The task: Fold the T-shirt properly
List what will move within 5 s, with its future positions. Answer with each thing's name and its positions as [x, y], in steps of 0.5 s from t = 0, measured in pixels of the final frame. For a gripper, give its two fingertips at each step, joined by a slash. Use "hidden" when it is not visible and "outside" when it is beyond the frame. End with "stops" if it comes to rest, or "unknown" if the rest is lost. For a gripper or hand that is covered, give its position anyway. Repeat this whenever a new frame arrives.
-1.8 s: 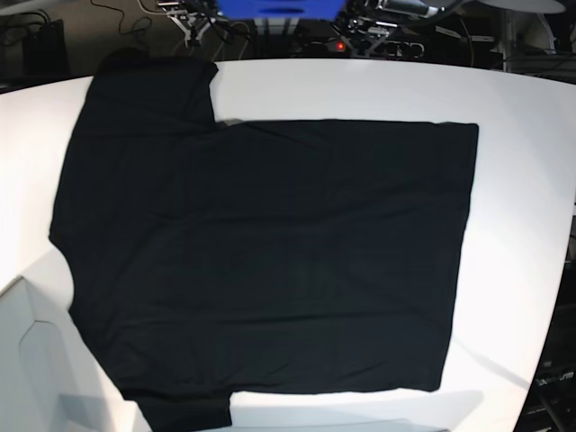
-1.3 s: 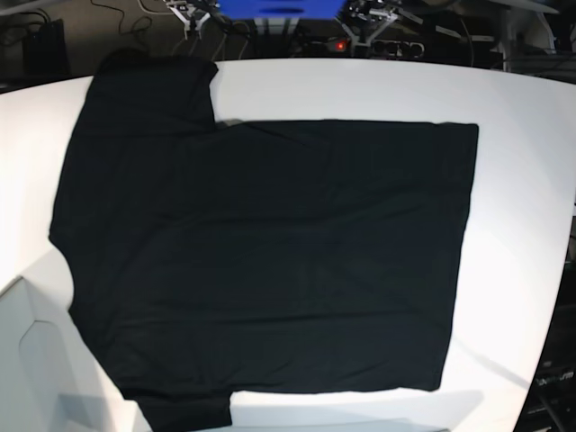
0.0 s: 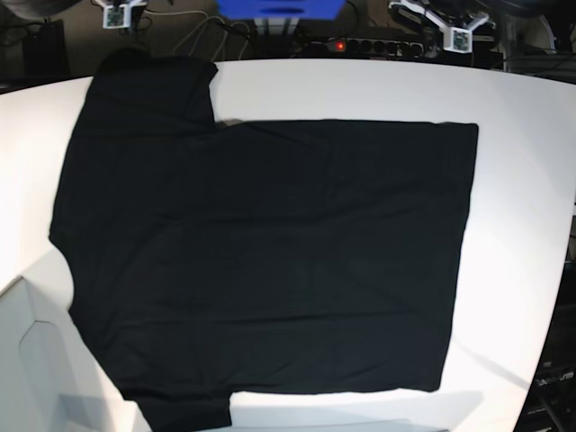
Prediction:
black T-shirt: [252, 246] [252, 246] [252, 246] [252, 246] [252, 246] [252, 246] [252, 246] [253, 247] [254, 260] [256, 289] [257, 299]
robot's left gripper: [427, 50]/[426, 50] [475, 103]/[442, 103] [487, 127]/[460, 134] [475, 134]/[453, 138] [462, 134]/[461, 134] [462, 134]/[461, 134] [462, 134]/[462, 134] [485, 145]/[484, 146] [491, 178]/[490, 178] [488, 243]/[487, 243] [471, 281]/[470, 281]
robot's right gripper: [133, 30]/[131, 30] [119, 80]/[94, 79] [120, 86]/[95, 85] [119, 90]/[95, 89] [94, 100]/[70, 98] [108, 98]/[85, 98] [107, 96]/[102, 97] [93, 110]/[90, 110] [84, 166]/[81, 166] [96, 250]/[94, 250] [96, 300]/[94, 300]

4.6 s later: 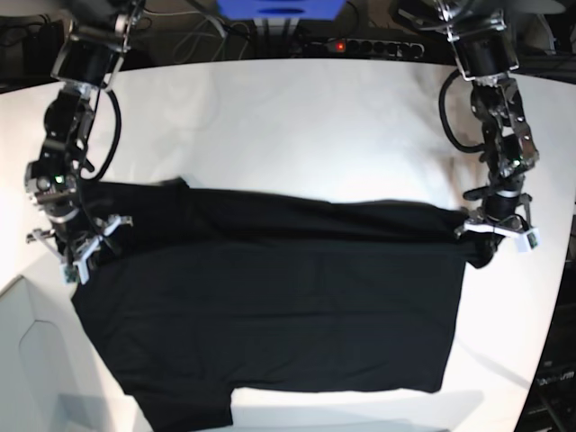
black T-shirt: [256, 295] [257, 300] [257, 304] [257, 305] [257, 305] [257, 305] [257, 304] [257, 301] [257, 286] [259, 307] [258, 292]
robot's left gripper: [486, 255]/[485, 256] [472, 285]/[471, 285] [470, 280]/[469, 280] [474, 292]/[470, 294] [491, 270]/[469, 281] [479, 240]/[461, 251] [464, 235]/[462, 236] [464, 232]/[463, 233] [476, 220]/[475, 221] [497, 260]/[495, 261] [494, 252]/[493, 252]
robot's right gripper: [96, 265]/[94, 265] [102, 303]/[99, 303] [107, 315]/[105, 315] [107, 318]/[104, 318] [111, 308]/[89, 309] [111, 266]/[89, 269] [83, 252]/[61, 253] [63, 232]/[44, 230] [54, 217]/[51, 217] [31, 273]/[27, 273] [26, 265]/[22, 266]

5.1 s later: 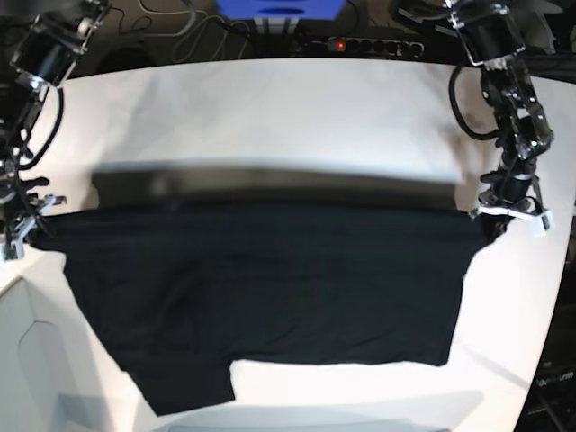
black T-shirt: [257, 287] [258, 228] [260, 193] [264, 181] [265, 177] stops
robot's left gripper: [496, 236]/[494, 237] [485, 153]/[483, 154] [489, 106]/[487, 107] [490, 106]/[489, 107] [531, 124]/[495, 141] [553, 217]/[521, 242] [519, 254]/[483, 273] [491, 263]/[454, 278] [484, 270]/[452, 283] [469, 274]/[468, 275] [474, 267]/[473, 267]
robot's right gripper: [31, 241]/[27, 242] [42, 153]/[39, 153] [46, 119]/[43, 120] [47, 101]/[43, 102] [46, 139]/[22, 143] [91, 261]/[68, 265] [122, 273]/[101, 275] [127, 275]/[116, 276] [124, 275]/[121, 275] [123, 276]/[121, 276] [115, 284]/[113, 284]

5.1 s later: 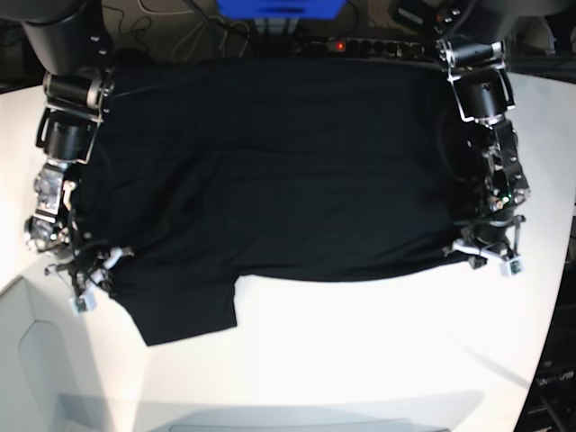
black T-shirt: [265, 175] [268, 168] [270, 154] [272, 139] [273, 132] [273, 128] stops
robot's left gripper: [476, 265]/[475, 266] [491, 258]/[490, 259] [496, 226]/[495, 226] [512, 199]/[510, 199] [505, 180]/[503, 181] [501, 158]/[499, 158] [498, 149]/[495, 150] [506, 148]/[489, 152] stops
robot's right gripper: [114, 284]/[111, 285] [103, 271]/[101, 272] [99, 240]/[97, 241] [102, 202]/[99, 203] [86, 179]/[83, 180] [87, 168]/[85, 169] [90, 158]/[86, 160] [95, 196]/[72, 205] [131, 230]/[110, 240] [135, 226]/[116, 232] [116, 227]/[114, 228]

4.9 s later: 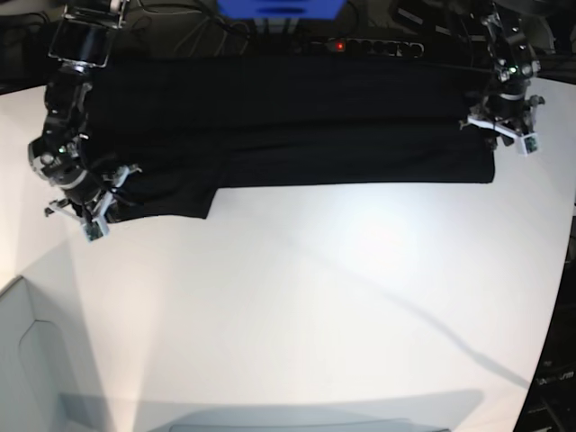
black T-shirt: [273, 126] [273, 125] [275, 123] [275, 123] [276, 118] [277, 115] [273, 129] [264, 151] stops
robot's left gripper: [504, 145]/[488, 149] [505, 146]/[489, 151] [509, 155]/[493, 159] [501, 157]/[485, 160] [503, 138]/[487, 141] [512, 129]/[495, 133] [492, 133]/[475, 137] [483, 146]/[466, 150] [480, 148]/[462, 152] [478, 132]/[449, 139] [457, 132]/[451, 133]
robot's right gripper: [117, 217]/[115, 217] [107, 191]/[104, 191] [101, 140]/[98, 141] [81, 113]/[79, 114] [83, 109]/[81, 109] [107, 110]/[83, 115] [121, 136]/[98, 140] [98, 175]/[77, 179] stops

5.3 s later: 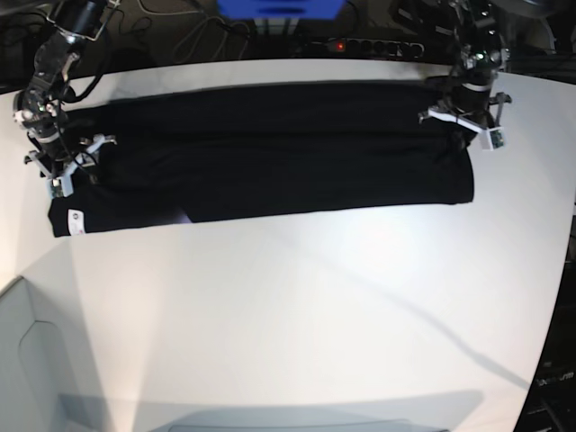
black T-shirt: [261, 151] [237, 156] [213, 160] [194, 164] [195, 165] [192, 167] [190, 168] [189, 168] [189, 171] [189, 174] [189, 176]
robot's left gripper: [459, 142]/[455, 143] [347, 165]/[342, 164] [247, 173]/[243, 170] [207, 171]/[204, 168] [209, 181]/[187, 160] [244, 180]/[220, 160] [174, 142]/[159, 117] [279, 192]/[254, 175] [297, 193]/[273, 180] [312, 200]/[287, 189] [327, 217]/[300, 206]
robot's right gripper: [102, 176]/[81, 180] [102, 178]/[81, 182] [102, 180]/[81, 184] [103, 184]/[82, 188] [108, 187]/[87, 192] [78, 205]/[56, 206] [80, 192]/[58, 194] [65, 196]/[44, 195] [72, 195]/[53, 192] [70, 193]/[67, 193] [71, 217]/[67, 218]

